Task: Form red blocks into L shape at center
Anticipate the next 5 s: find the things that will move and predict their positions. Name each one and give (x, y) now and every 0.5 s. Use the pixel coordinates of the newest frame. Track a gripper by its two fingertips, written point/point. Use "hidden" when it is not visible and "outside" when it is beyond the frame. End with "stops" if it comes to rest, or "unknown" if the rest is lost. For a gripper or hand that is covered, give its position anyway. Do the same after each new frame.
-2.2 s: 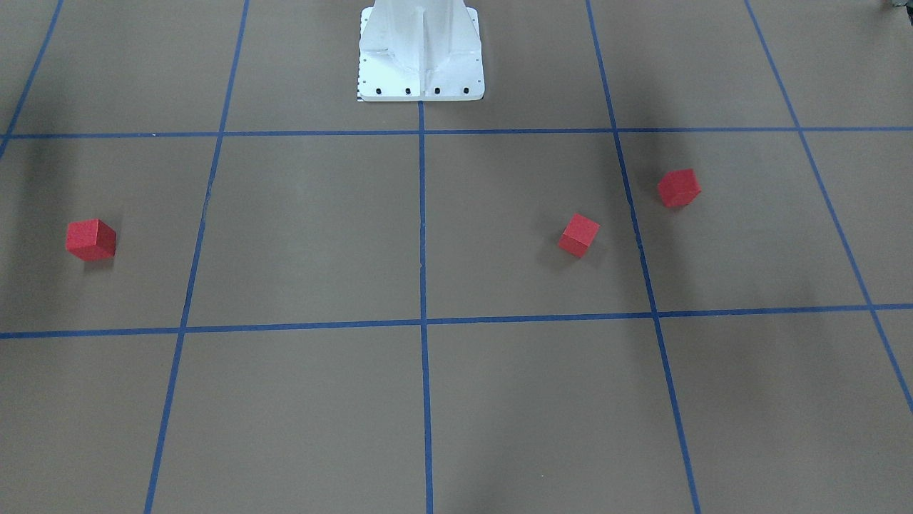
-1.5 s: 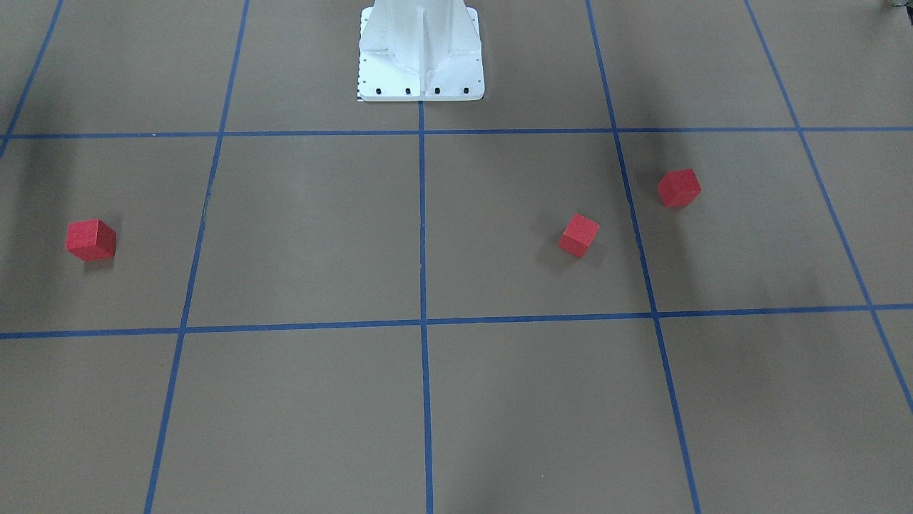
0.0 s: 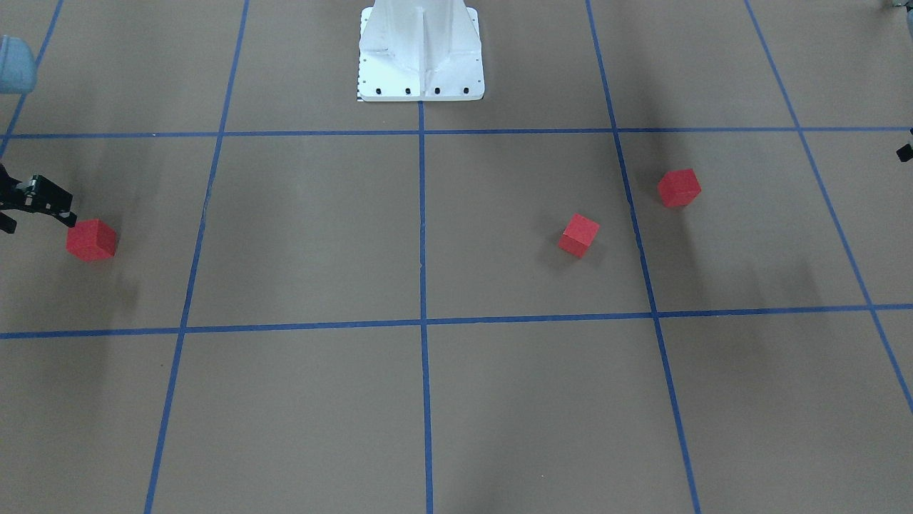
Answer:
red block: (91, 240) (91, 240) (91, 240) (91, 240) (137, 231) (200, 219) (277, 205) (377, 191) (394, 204) (412, 217) (419, 222)
robot's right gripper: (71, 222)/(16, 228) (100, 220)/(47, 228) (104, 227)/(53, 239) (106, 228)/(57, 239) (110, 231)/(81, 239) (159, 217)/(130, 224) (302, 196)/(275, 200) (396, 189)/(369, 190) (421, 209)/(393, 210) (428, 219)/(401, 219) (432, 222)/(405, 222)

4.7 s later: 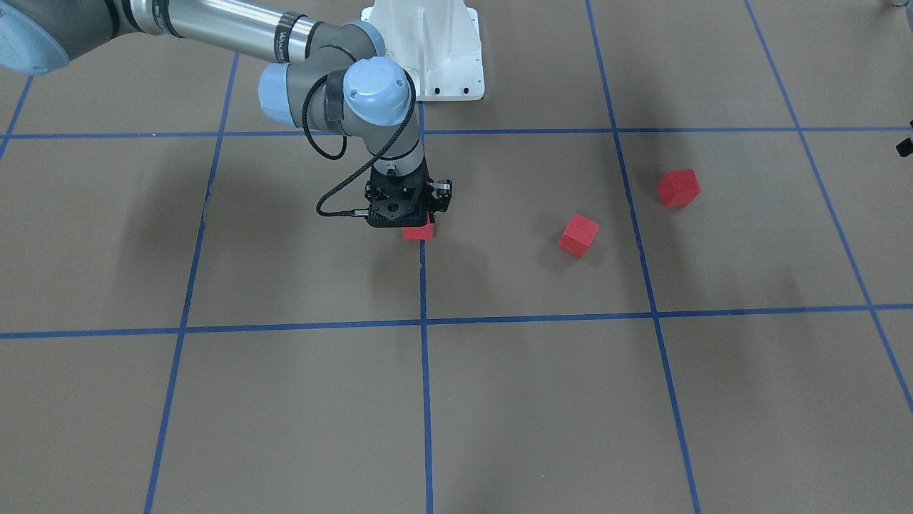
red block: (578, 236) (578, 236) (578, 236) (578, 236) (578, 236) (578, 236) (578, 236) (578, 236) (578, 236) (574, 240) (536, 246)
robot's left gripper: outside/(899, 152) outside/(899, 152) outside/(875, 164) (822, 157)/(792, 164) (711, 157)/(679, 170) (615, 165)/(592, 190) (599, 190)/(578, 220) (593, 213)/(572, 244) (590, 226)/(570, 259) (592, 232)/(575, 260) (566, 236)/(552, 255)
robot's right gripper: (429, 220)/(402, 220) (432, 222)/(405, 222) (443, 220)/(397, 220) (400, 224)/(349, 224) (285, 254)/(231, 256) (247, 254)/(193, 257) (242, 247)/(187, 251) stops

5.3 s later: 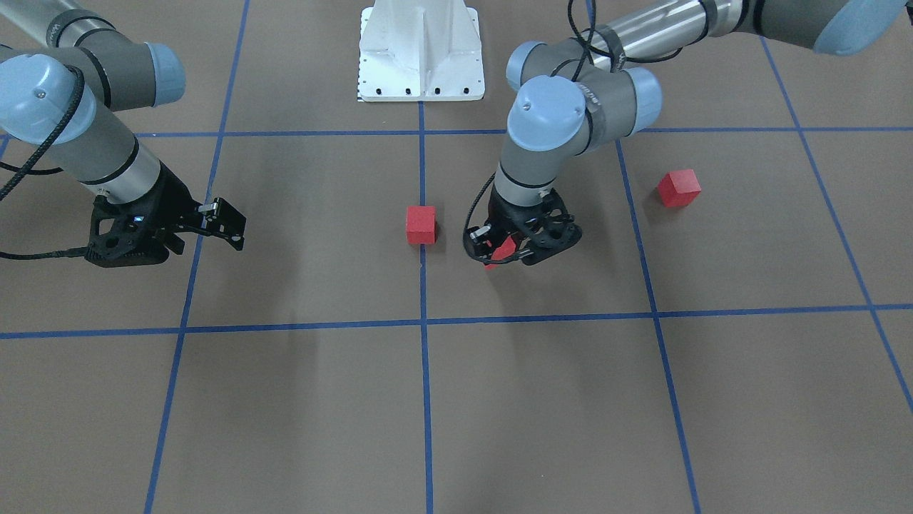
red block: (499, 251) hidden hidden hidden (419, 248) stops
robot's left gripper: (514, 249)/(489, 262) (447, 275)/(415, 277) (434, 266)/(403, 266) (433, 264)/(403, 263) (431, 259)/(401, 258) (433, 257)/(403, 256) (432, 257)/(403, 256) (431, 257)/(401, 256) (432, 257)/(403, 256) (442, 252)/(396, 249) (512, 219)/(462, 214)

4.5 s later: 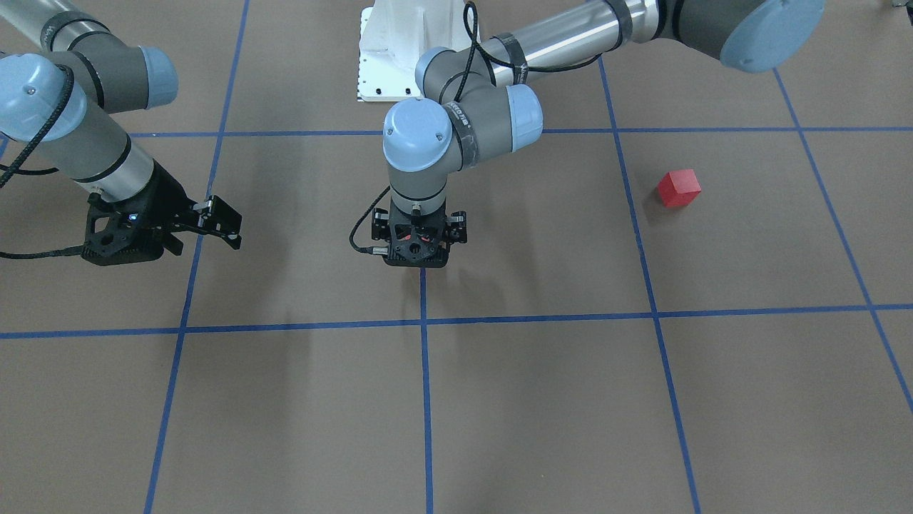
red block: (679, 188) (679, 188) (679, 188) (679, 188) (679, 188) (677, 187) (671, 181) (664, 175) (628, 189) (572, 216) (516, 243)
robot's left gripper: (443, 251)/(396, 249) (516, 217)/(466, 212) (647, 187)/(597, 183) (714, 179)/(666, 182) (716, 185)/(673, 193) (714, 189)/(672, 198) (706, 192)/(665, 200) (678, 188)/(654, 191) (644, 172)/(620, 176) (565, 200)/(546, 217) (508, 240)/(497, 265)

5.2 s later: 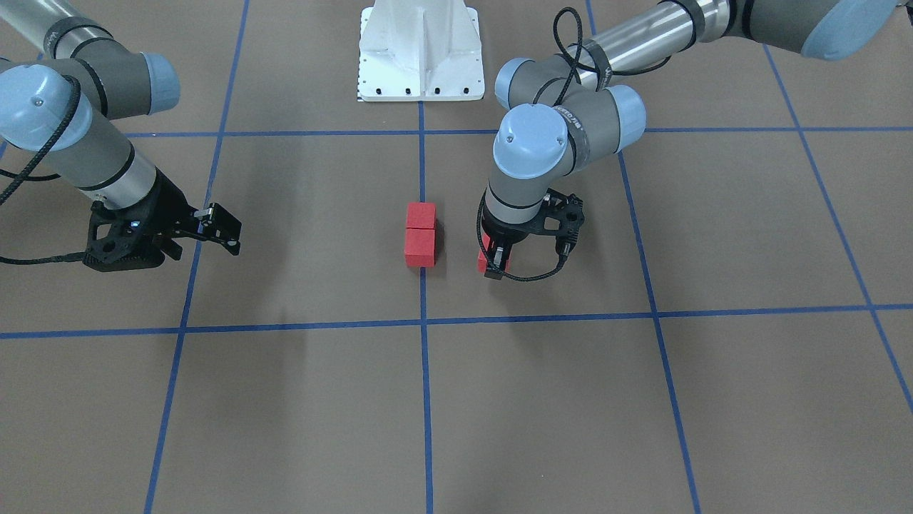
red block: (494, 254) (469, 249) (461, 247) (454, 245) stops
robot's left gripper: (498, 248)/(492, 274) (468, 244)/(467, 270) (454, 236)/(454, 262) stops

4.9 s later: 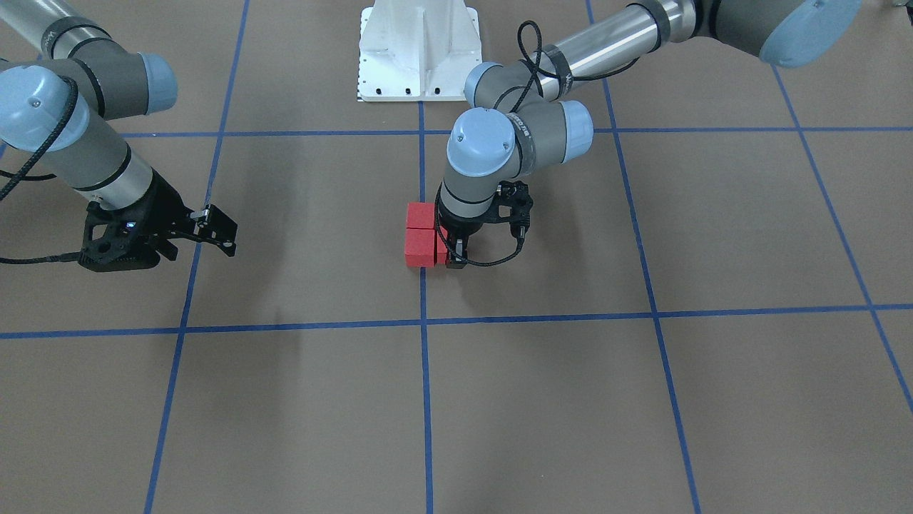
robot's left gripper: (450, 239)/(450, 264) (449, 239)/(448, 265) (448, 241)/(448, 267) (447, 241)/(446, 267) (446, 230)/(445, 273) (460, 219)/(458, 263) (551, 174)/(540, 213) (684, 151)/(660, 180) (832, 150)/(795, 166) outside outside
robot's right gripper: (232, 252)/(179, 256) (232, 252)/(179, 256) (232, 252)/(179, 256) (232, 252)/(179, 256) (233, 252)/(180, 256) (232, 253)/(179, 257) (193, 267)/(137, 268) (68, 278)/(6, 279) outside outside outside

